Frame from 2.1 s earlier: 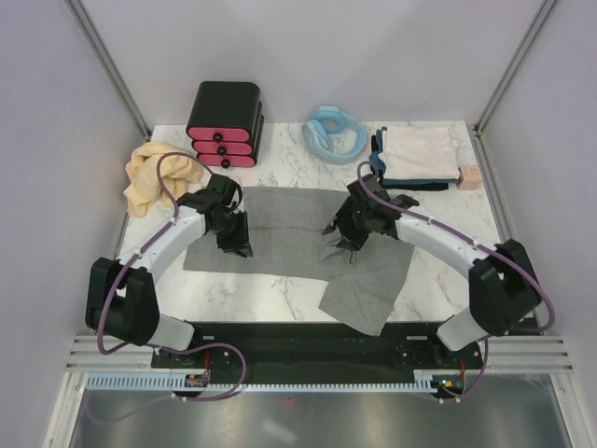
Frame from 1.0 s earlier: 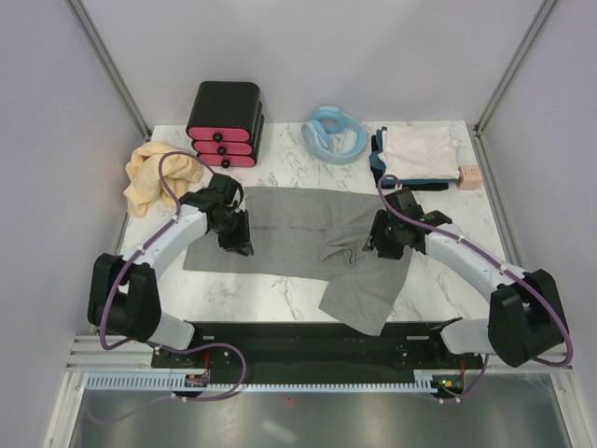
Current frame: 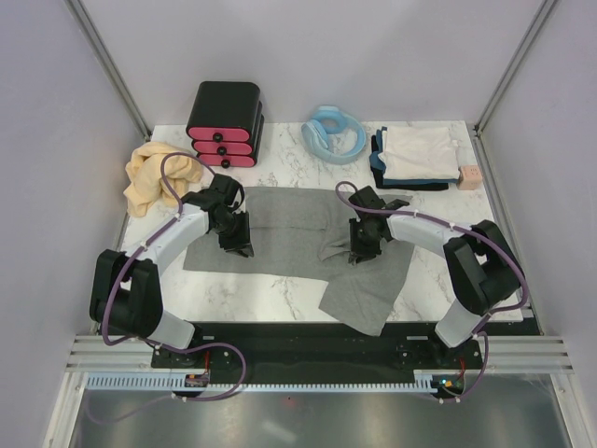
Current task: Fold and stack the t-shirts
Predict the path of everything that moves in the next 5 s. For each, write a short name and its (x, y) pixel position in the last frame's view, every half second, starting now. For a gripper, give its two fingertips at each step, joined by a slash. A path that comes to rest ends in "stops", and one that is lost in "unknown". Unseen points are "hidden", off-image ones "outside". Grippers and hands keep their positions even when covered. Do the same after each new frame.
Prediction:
gray t-shirt: (312, 245) (312, 245) (312, 245) (312, 245) (312, 245) (313, 244) (323, 240) stops
robot's left gripper: (249, 254)/(252, 254) (250, 254)/(253, 253) (250, 256)/(253, 255) (250, 256)/(253, 255) (247, 252)/(250, 251) (246, 204)/(249, 203) (236, 202)/(236, 202) (230, 201)/(230, 201) (228, 201)/(228, 201) (224, 202)/(224, 202) (219, 202)/(219, 202)
robot's right gripper: (350, 260)/(355, 260) (349, 244)/(349, 244) (356, 255)/(356, 255) (352, 278)/(355, 277) (351, 253)/(355, 252) (381, 218)/(383, 218) (393, 210)/(393, 210) (398, 206)/(401, 206) (385, 210)/(388, 210) (391, 209)/(395, 209) (398, 204)/(402, 203)

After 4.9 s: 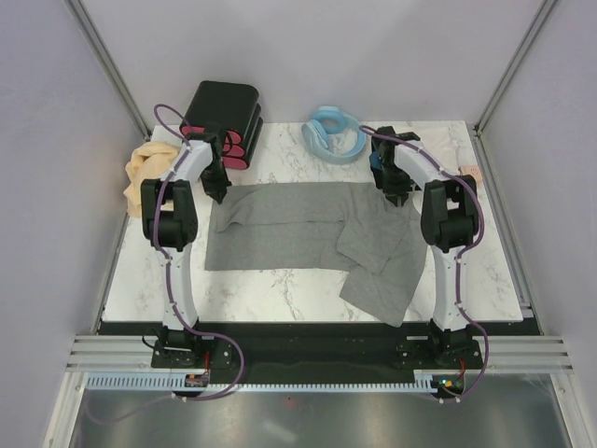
robot's left gripper: (219, 202)/(219, 202) (204, 209)/(207, 208) (197, 232)/(200, 230) (202, 230)/(205, 228) (209, 228)/(212, 226) (237, 223)/(237, 223) (239, 206)/(239, 206) (238, 204)/(238, 204) (234, 204)/(234, 204) (229, 204)/(229, 204) (227, 208)/(227, 208)
robot's right gripper: (398, 205)/(402, 205) (399, 206)/(412, 208) (399, 262)/(410, 266) (403, 295)/(414, 299) (406, 294)/(418, 298) (387, 234)/(399, 236) (381, 203)/(391, 204) (382, 203)/(388, 203) (381, 198)/(385, 198) (375, 193)/(380, 193) (373, 194)/(382, 195)

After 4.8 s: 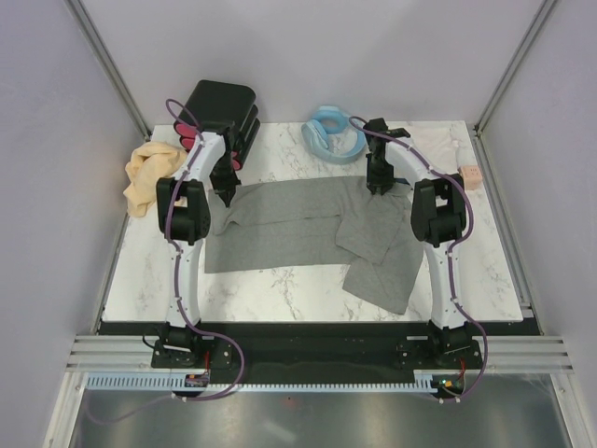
robot's left gripper: (227, 206)/(227, 206) (224, 197)/(226, 196) (219, 182)/(222, 180) (222, 213)/(225, 212) (240, 220)/(242, 219) (238, 220)/(240, 220) (236, 226)/(237, 225) stops
robot's right gripper: (374, 193)/(382, 194) (368, 180)/(381, 181) (368, 175)/(380, 178) (379, 230)/(393, 235) (388, 257)/(401, 265) (388, 280)/(402, 291) (397, 293)/(410, 305) (395, 309)/(407, 324) (392, 309)/(402, 324) (387, 298)/(398, 314) (386, 299)/(395, 311)

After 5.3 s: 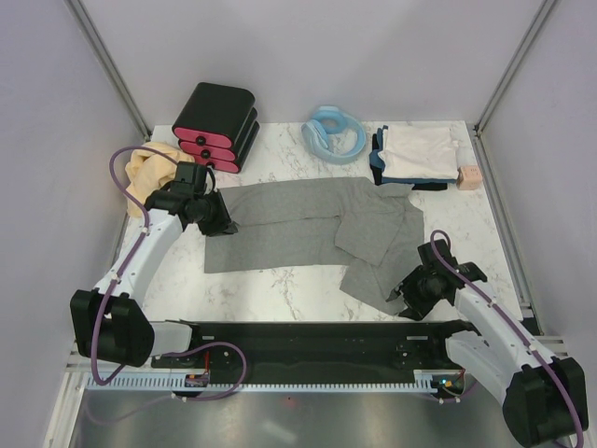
robot's left gripper: (234, 230)/(236, 229) (234, 232)/(236, 231) (234, 232)/(236, 231) (234, 233)/(236, 232) (234, 233)/(236, 232) (232, 233)/(234, 232) (217, 254)/(226, 250) (203, 274)/(215, 268) (202, 273)/(212, 268) (210, 269)/(210, 269) (206, 243)/(206, 243)
robot's right gripper: (387, 301)/(398, 314) (389, 304)/(400, 317) (390, 309)/(400, 320) (390, 310)/(397, 319) (391, 313)/(395, 317) (391, 314)/(391, 314) (389, 296)/(389, 296) (386, 280)/(386, 280) (385, 277)/(385, 277) (385, 277)/(385, 277) (391, 243)/(391, 243)

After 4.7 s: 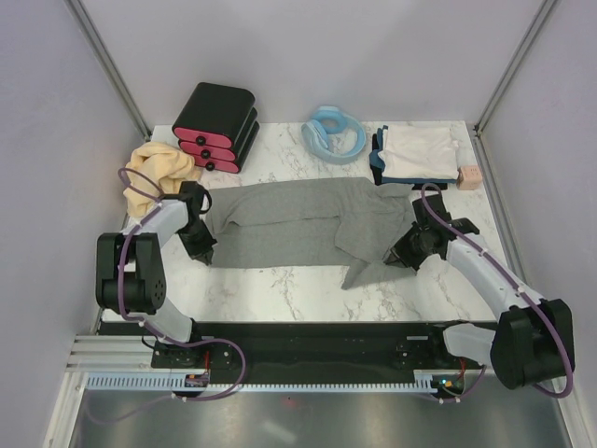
gray t-shirt: (321, 226) (322, 220) (319, 212) (324, 204) (326, 200) (326, 199) (326, 199) stops
robot's left gripper: (208, 262)/(208, 262) (205, 239)/(205, 239) (209, 225)/(209, 225) (208, 216)/(208, 216) (208, 211)/(208, 211) (207, 210)/(208, 210) (200, 206)/(206, 205) (201, 203)/(208, 201) (237, 211)/(244, 210) (245, 220)/(251, 220) (244, 220)/(250, 220)
robot's right gripper: (386, 262)/(386, 262) (393, 227)/(393, 227) (385, 185)/(385, 185) (388, 158)/(388, 158) (382, 151)/(382, 151) (381, 144)/(381, 144) (379, 148)/(379, 148) (377, 147)/(377, 147) (375, 148)/(378, 150) (377, 153)/(380, 155) (376, 209)/(378, 209)

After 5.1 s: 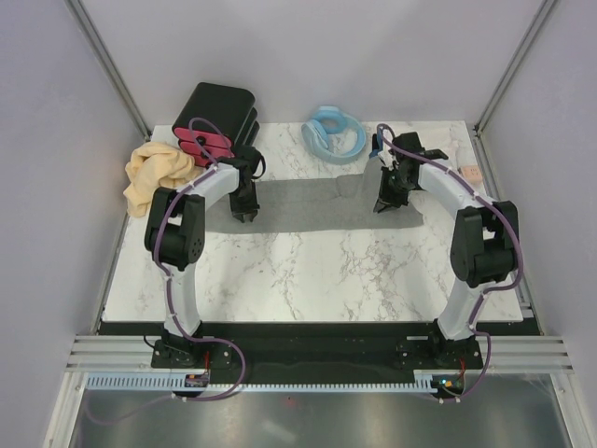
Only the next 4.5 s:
gray t-shirt: (322, 202) (320, 203) (320, 204) (313, 211) (293, 235) (274, 244) (270, 248) (272, 249) (280, 241) (298, 241)
robot's left gripper: (244, 221)/(250, 220) (247, 222)/(247, 222) (246, 223)/(246, 223) (243, 231)/(243, 231) (235, 260)/(235, 260) (237, 284)/(237, 284) (255, 294)/(255, 294) (274, 293)/(274, 293) (290, 290)/(290, 290) (321, 290)/(321, 290)
robot's right gripper: (376, 210)/(377, 211) (373, 224)/(373, 224) (377, 198)/(377, 198) (373, 213)/(373, 213) (360, 223)/(360, 223) (327, 222)/(327, 222) (309, 210)/(309, 210) (291, 199)/(299, 199) (290, 176)/(302, 178) (299, 173)/(311, 176)

